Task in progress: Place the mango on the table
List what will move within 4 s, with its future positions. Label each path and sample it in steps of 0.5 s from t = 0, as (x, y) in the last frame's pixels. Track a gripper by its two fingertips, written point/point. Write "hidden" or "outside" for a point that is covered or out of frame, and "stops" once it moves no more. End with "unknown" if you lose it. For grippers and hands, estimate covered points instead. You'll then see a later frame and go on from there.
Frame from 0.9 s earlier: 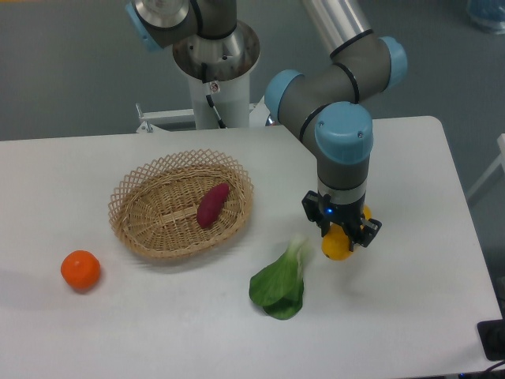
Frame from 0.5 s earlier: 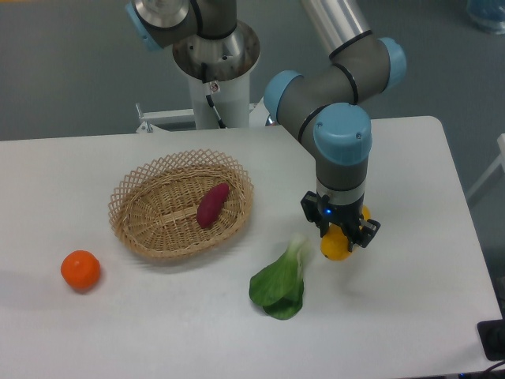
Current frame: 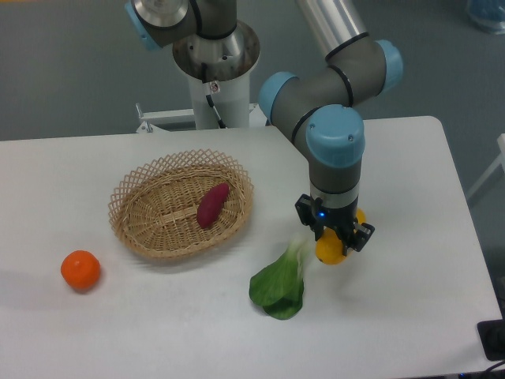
yellow mango: (339, 236) (320, 251) (286, 279) (252, 306) (236, 312) (228, 314) stops
gripper: (342, 249)/(326, 241) (321, 261)/(306, 253) (297, 299)/(280, 290) (254, 323)/(236, 313) (244, 329)/(210, 308) (246, 326)/(208, 303) (302, 311)/(260, 290) (353, 282)/(311, 257) (378, 271)/(337, 245)

